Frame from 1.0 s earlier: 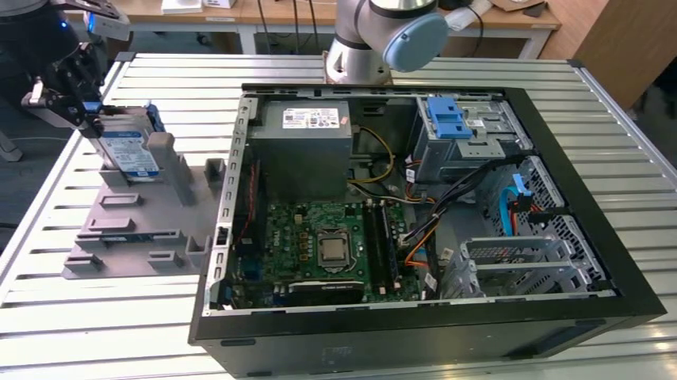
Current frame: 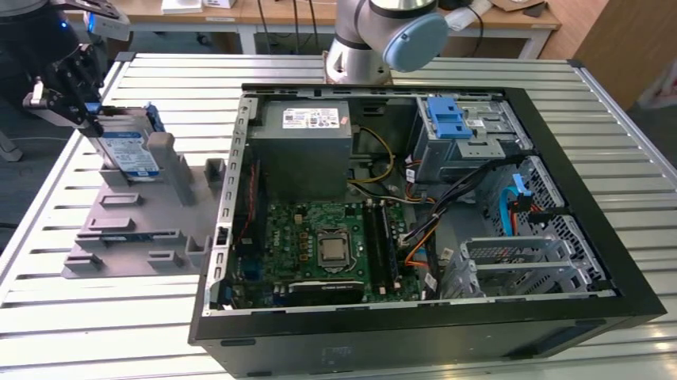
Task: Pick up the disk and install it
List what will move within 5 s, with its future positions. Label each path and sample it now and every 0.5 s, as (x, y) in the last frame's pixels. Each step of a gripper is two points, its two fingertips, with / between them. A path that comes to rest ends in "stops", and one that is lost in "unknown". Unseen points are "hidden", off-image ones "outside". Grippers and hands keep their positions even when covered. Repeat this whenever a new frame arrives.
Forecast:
hard disk in blue caddy: (133, 144) (133, 143) (132, 142) (132, 142) (131, 141) (130, 140) (130, 139) (129, 137) (128, 136) stops
gripper: (104, 126)/(97, 139) (104, 126)/(97, 139) (103, 125)/(96, 138) (102, 124)/(95, 137) (102, 123)/(95, 136) (101, 122)/(94, 135) (100, 120)/(93, 133) (98, 118)/(91, 131) stops

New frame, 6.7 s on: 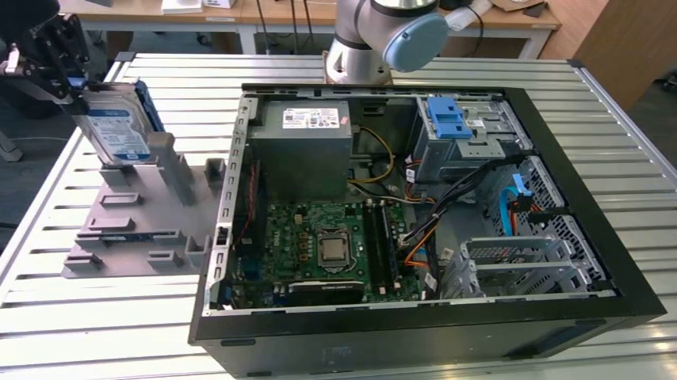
hard disk in blue caddy: (123, 123) (122, 122) (120, 120) (120, 118) (119, 116) (118, 114) (117, 113) (116, 111) (115, 109) stops
gripper: (90, 105)/(82, 118) (88, 102)/(80, 115) (87, 100)/(79, 113) (85, 98)/(77, 111) (84, 96)/(76, 109) (83, 94)/(75, 107) (82, 92)/(73, 105) (80, 90)/(72, 103) (79, 88)/(71, 101) stops

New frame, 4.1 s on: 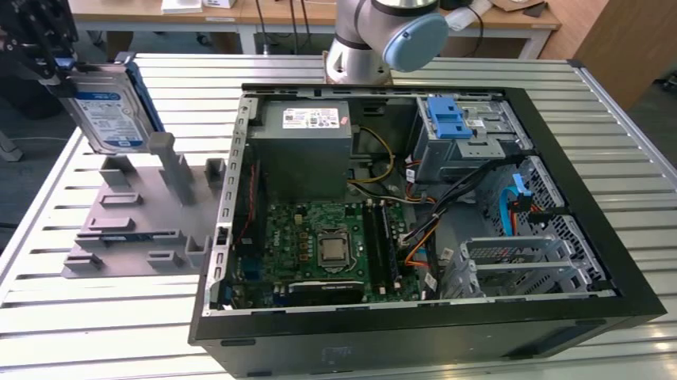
hard disk in blue caddy: (115, 109) (114, 107) (114, 105) (113, 104) (112, 102) (111, 101) (111, 99) (110, 98) (108, 96) stops
gripper: (79, 88)/(70, 101) (78, 86)/(69, 99) (77, 84)/(68, 97) (75, 82)/(67, 95) (75, 81)/(66, 94) (74, 79)/(65, 92) (73, 78)/(64, 91) (71, 76)/(62, 89) (70, 74)/(61, 87) stops

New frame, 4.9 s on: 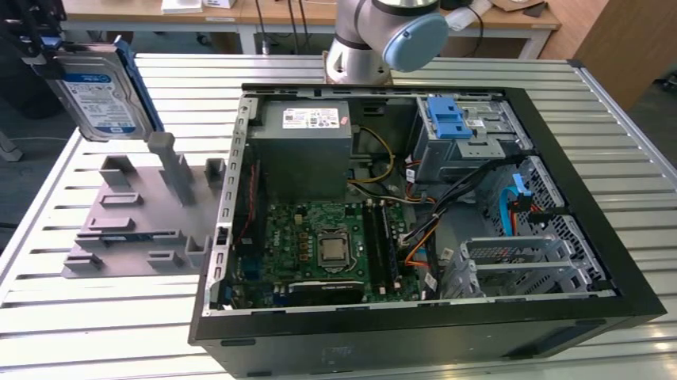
hard disk in blue caddy: (106, 92) (105, 90) (104, 88) (103, 85) (102, 83) (100, 81) (99, 78) (97, 75) (95, 73) (93, 69) (91, 66)
gripper: (68, 70)/(58, 83) (66, 67)/(56, 80) (64, 65)/(55, 78) (63, 62)/(53, 75) (61, 60)/(51, 72) (59, 57)/(49, 70) (58, 54)/(47, 67) (56, 51)/(45, 64) (54, 48)/(43, 61) (50, 42)/(39, 55) (47, 38)/(36, 51)

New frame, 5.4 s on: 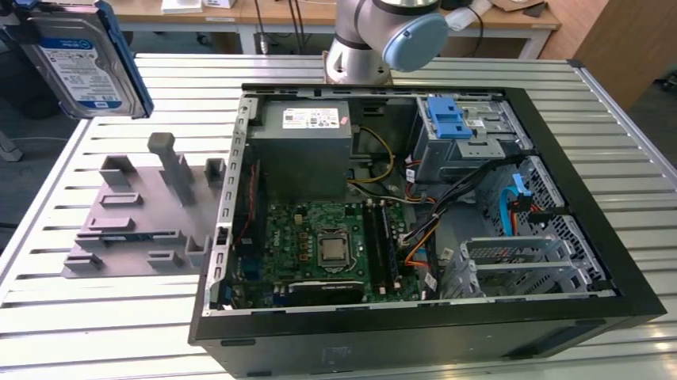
hard disk in blue caddy: (90, 63) (89, 60) (87, 57) (86, 54) (84, 51) (82, 48) (80, 44) stops
gripper: (45, 35)/(34, 48) (43, 32)/(32, 44) (41, 28)/(29, 40) (38, 24)/(26, 36) (36, 21)/(24, 33) (34, 17)/(22, 30) (31, 13)/(19, 26) stops

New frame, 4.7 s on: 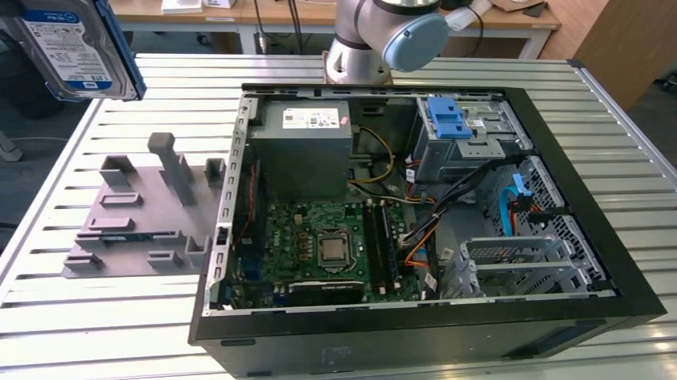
hard disk in blue caddy: (78, 41) (83, 40) (81, 37) (77, 30) (75, 25) (74, 23) (77, 24) (80, 26) (85, 29) (89, 33) (94, 36)
gripper: (30, 9)/(18, 21) (34, 9)/(21, 22) (33, 9)/(21, 21) outside/(13, 10) outside/(7, 0) outside/(7, 0) outside/(12, 0) outside/(12, 3) outside/(13, 7) outside/(18, 10) outside/(25, 12)

